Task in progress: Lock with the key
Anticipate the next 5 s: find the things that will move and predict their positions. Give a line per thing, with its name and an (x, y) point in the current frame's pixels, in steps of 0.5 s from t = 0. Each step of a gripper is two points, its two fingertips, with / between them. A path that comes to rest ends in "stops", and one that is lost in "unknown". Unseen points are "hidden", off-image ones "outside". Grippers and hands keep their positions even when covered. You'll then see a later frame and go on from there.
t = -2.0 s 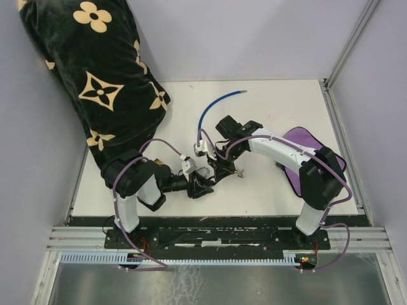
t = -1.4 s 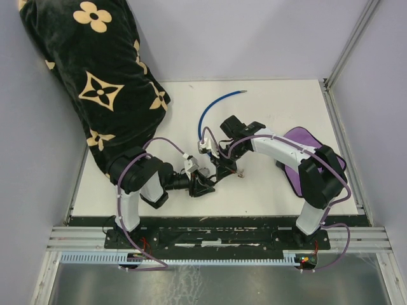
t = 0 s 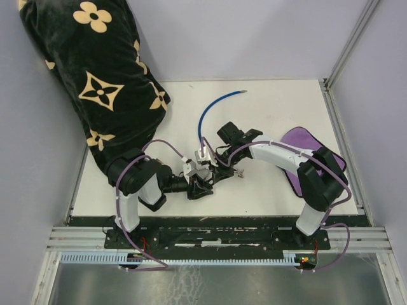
robot's left gripper: (211, 186)/(213, 191) (213, 181)/(214, 187) (216, 181)/(218, 187) (216, 181)/(218, 187) (215, 183)/(217, 189) (215, 185)/(216, 190) (214, 185)/(216, 190) (215, 179)/(217, 185) stops
robot's right gripper: (213, 182)/(213, 181) (212, 178)/(212, 177) (214, 178)/(213, 177) (213, 180)/(213, 179) (214, 184)/(214, 183) (210, 185)/(210, 184) (210, 184)/(210, 183) (221, 179)/(220, 170) (221, 177)/(220, 172) (219, 175)/(219, 174) (217, 176)/(217, 175)

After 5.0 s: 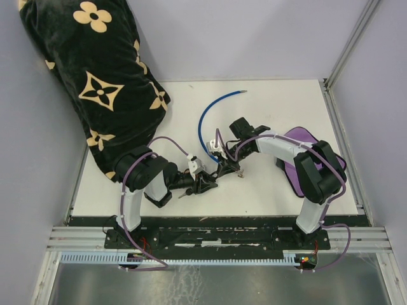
black padlock: (210, 180) (208, 179) (208, 180) (209, 181) (210, 182) (210, 181) (210, 182) (209, 182) (206, 182) (203, 183) (201, 187)
black-headed keys: (188, 192) (187, 192) (187, 192) (187, 193) (188, 193) (188, 193) (188, 193) (187, 193) (185, 193) (182, 194) (181, 196)
robot's left gripper: (216, 179)/(217, 185) (215, 179)/(216, 185) (214, 181)/(215, 186) (213, 183)/(214, 189) (216, 183)/(217, 189) (216, 182)/(217, 187) (216, 182)/(217, 187) (216, 182)/(217, 187) (214, 184)/(215, 189) (211, 185)/(212, 190) (210, 190)/(211, 195)
robot's right gripper: (217, 176)/(217, 175) (214, 176)/(213, 175) (209, 179)/(209, 178) (207, 183)/(207, 182) (213, 184)/(212, 180) (222, 177)/(221, 168) (220, 175)/(220, 172) (219, 174)/(219, 174) (214, 176)/(214, 176) (209, 179)/(209, 179) (208, 187)/(208, 187)

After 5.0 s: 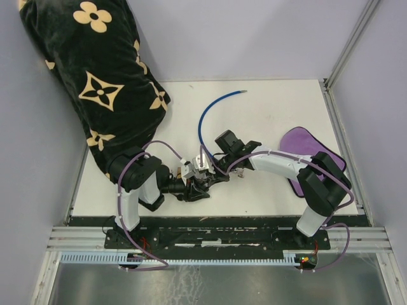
black padlock: (201, 187) (206, 184) (204, 162) (198, 136) (206, 125) (217, 122) (216, 122) (216, 128) (209, 135) (189, 145) (174, 151)
black-headed keys: (181, 196) (184, 194) (199, 183) (202, 158) (213, 149) (223, 149) (222, 145) (225, 151) (220, 153) (204, 150) (192, 147)
robot's left gripper: (210, 190)/(211, 195) (213, 186)/(214, 191) (213, 167)/(215, 171) (204, 131)/(206, 130) (218, 121)/(219, 121) (229, 121)/(230, 122) (228, 121)/(230, 122) (221, 123)/(222, 125) (217, 126)/(217, 126) (187, 119)/(188, 118) (174, 150)/(177, 147)
robot's right gripper: (208, 187)/(208, 187) (213, 188)/(211, 181) (233, 152)/(234, 137) (222, 155)/(226, 146) (217, 146)/(219, 140) (217, 142)/(218, 139) (218, 142)/(218, 142) (220, 145)/(220, 145) (219, 148)/(219, 148) (213, 154)/(213, 154) (189, 147)/(189, 147)

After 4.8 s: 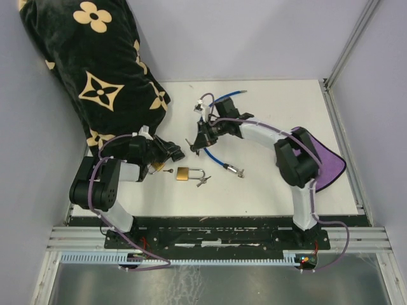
blue cable lock: (218, 133) (218, 133) (218, 133) (218, 133) (226, 127) (236, 123) (237, 132) (244, 132) (234, 125) (228, 126) (228, 128)
robot's left gripper: (177, 150)/(179, 147) (164, 144)/(172, 136) (153, 129)/(166, 121) (159, 143)/(168, 136) (171, 145)/(180, 145) (197, 123)/(209, 144) (227, 105)/(226, 129) (232, 128)/(232, 130) (218, 113)/(218, 115) (217, 121)/(218, 124) (218, 122)/(219, 125)
robot's right gripper: (194, 148)/(194, 148) (185, 140)/(190, 138) (206, 143)/(212, 135) (215, 161)/(218, 155) (222, 156)/(222, 156) (239, 127)/(239, 127) (241, 137)/(241, 137) (244, 141)/(244, 138) (282, 107)/(291, 86) (285, 100)/(289, 82) (273, 103)/(273, 95)

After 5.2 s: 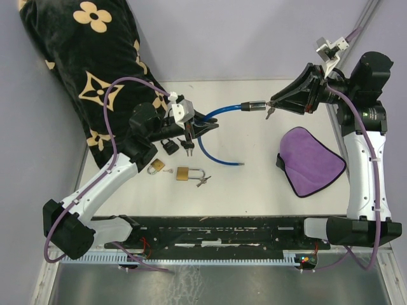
blue cable lock: (228, 128) (227, 129) (226, 130) (226, 130) (223, 130) (224, 130) (224, 129) (224, 130) (224, 130) (217, 117) (195, 74)
robot's left gripper: (218, 122)/(219, 124) (216, 122)/(217, 124) (213, 121)/(214, 123) (213, 122)/(214, 124) (211, 127)/(212, 129) (213, 126)/(213, 128) (213, 126)/(213, 128) (213, 126)/(213, 128) (213, 126)/(213, 128) (212, 125)/(213, 127) (192, 70)/(193, 71)
robot's right gripper: (272, 102)/(272, 98) (267, 105)/(267, 105) (263, 117)/(263, 117) (271, 100)/(268, 108) (282, 101)/(284, 87) (265, 112)/(267, 101) (262, 109)/(262, 104) (265, 107)/(264, 101) (261, 105)/(261, 105) (275, 93)/(273, 89) (274, 114)/(277, 105)

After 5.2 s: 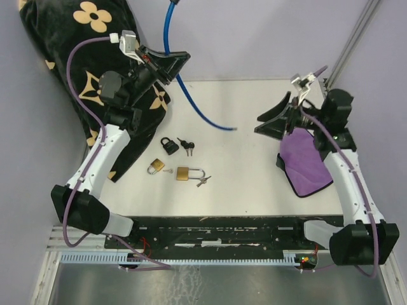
blue cable lock: (188, 61) (202, 54) (213, 48) (221, 47) (230, 52) (233, 71) (235, 75) (237, 77) (237, 79) stops
robot's left gripper: (188, 53)/(189, 54) (203, 38)/(205, 38) (219, 35)/(221, 36) (222, 38)/(223, 38) (225, 55)/(227, 55) (221, 80)/(222, 80) (233, 94)/(233, 95) (231, 96)/(231, 97) (231, 100)/(231, 100) stops
robot's right gripper: (256, 126)/(260, 117) (242, 97)/(239, 108) (239, 100)/(236, 120) (242, 100)/(237, 121) (242, 101)/(242, 101) (248, 89)/(250, 89) (249, 106)/(251, 105) (252, 99)/(254, 98) stops

